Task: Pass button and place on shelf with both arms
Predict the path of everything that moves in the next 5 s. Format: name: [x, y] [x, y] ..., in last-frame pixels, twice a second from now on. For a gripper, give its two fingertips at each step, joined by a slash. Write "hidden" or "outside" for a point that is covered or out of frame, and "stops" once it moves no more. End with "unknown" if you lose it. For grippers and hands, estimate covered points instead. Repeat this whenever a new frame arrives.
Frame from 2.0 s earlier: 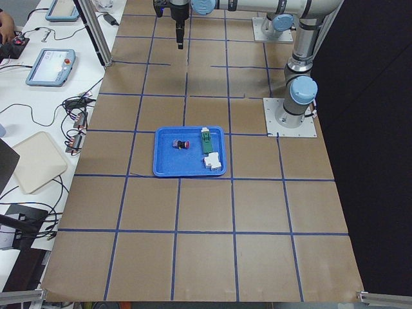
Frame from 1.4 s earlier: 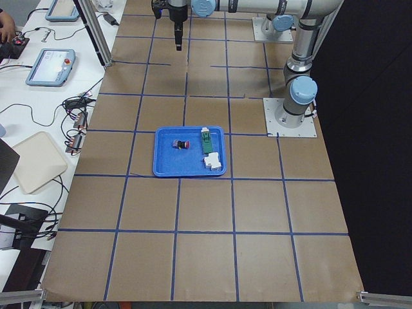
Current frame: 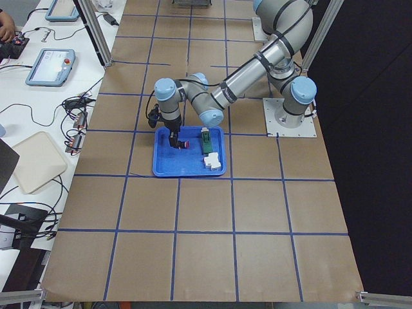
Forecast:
red and black push button: [181, 144] [176, 137] [171, 129] [166, 122] [160, 85] [160, 52] [165, 25] hidden hidden hidden hidden
black robot gripper: [174, 147]/[175, 141] [170, 139]/[173, 134] [166, 132]/[170, 127] [162, 124]/[168, 120] [156, 85]/[164, 83] [156, 51]/[164, 50] [161, 23]/[169, 24] outside outside outside outside

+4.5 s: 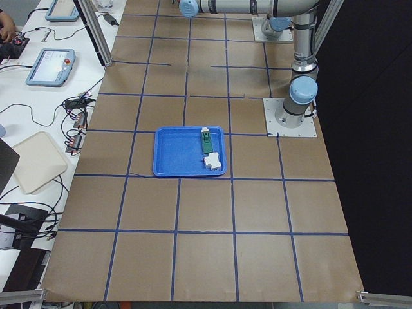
black robot gripper: outside outside outside outside outside outside outside outside [172, 5]/[186, 1] [172, 17]/[187, 9] [173, 40]/[187, 28]

